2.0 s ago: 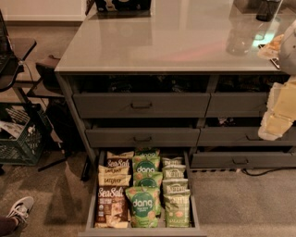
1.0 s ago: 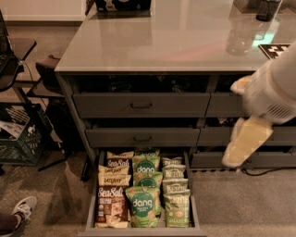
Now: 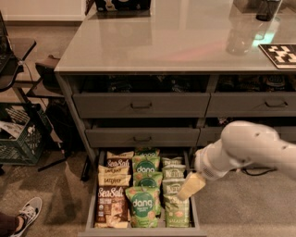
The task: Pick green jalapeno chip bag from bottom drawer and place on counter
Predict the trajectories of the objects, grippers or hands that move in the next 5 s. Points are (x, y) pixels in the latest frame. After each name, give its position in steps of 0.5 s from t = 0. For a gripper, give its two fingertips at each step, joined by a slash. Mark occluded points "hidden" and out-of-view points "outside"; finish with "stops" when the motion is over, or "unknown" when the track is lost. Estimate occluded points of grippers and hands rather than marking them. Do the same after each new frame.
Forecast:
robot gripper: (181, 198)/(195, 155) (176, 202)/(193, 162) (176, 205)/(193, 168) (178, 206)/(196, 173) (178, 206)/(196, 173) (179, 207)/(196, 174) (181, 207)/(196, 175) (184, 211)/(196, 181) (185, 214)/(196, 186) (183, 215)/(192, 189) (181, 216)/(190, 190)

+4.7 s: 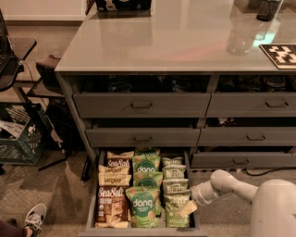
green jalapeno chip bag: (177, 209) (176, 210) (176, 211) (176, 211) (174, 211) (174, 211) (174, 211) (174, 212) (175, 212) (178, 209) (193, 194)
robot gripper: (182, 215)/(191, 189) (180, 216)/(189, 190) (180, 217)/(189, 191) (177, 217)/(187, 192) (168, 218)/(179, 193) (169, 218)/(179, 194) (170, 217)/(179, 196) (172, 215)/(179, 198) (175, 212)/(179, 202) (180, 208)/(181, 202) (195, 196)/(196, 189)

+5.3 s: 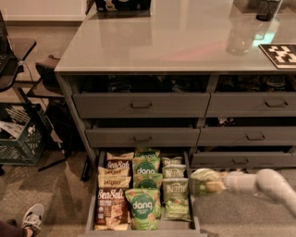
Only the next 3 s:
green jalapeno chip bag: (206, 182) (222, 179) (228, 181) (217, 186) (212, 184) (209, 179) (207, 174)
robot gripper: (207, 186)/(209, 178) (225, 183)/(226, 174) (231, 187)/(231, 176) (222, 192)/(222, 178) (219, 190)/(217, 174) (217, 184)/(215, 167) (216, 179)/(214, 160)

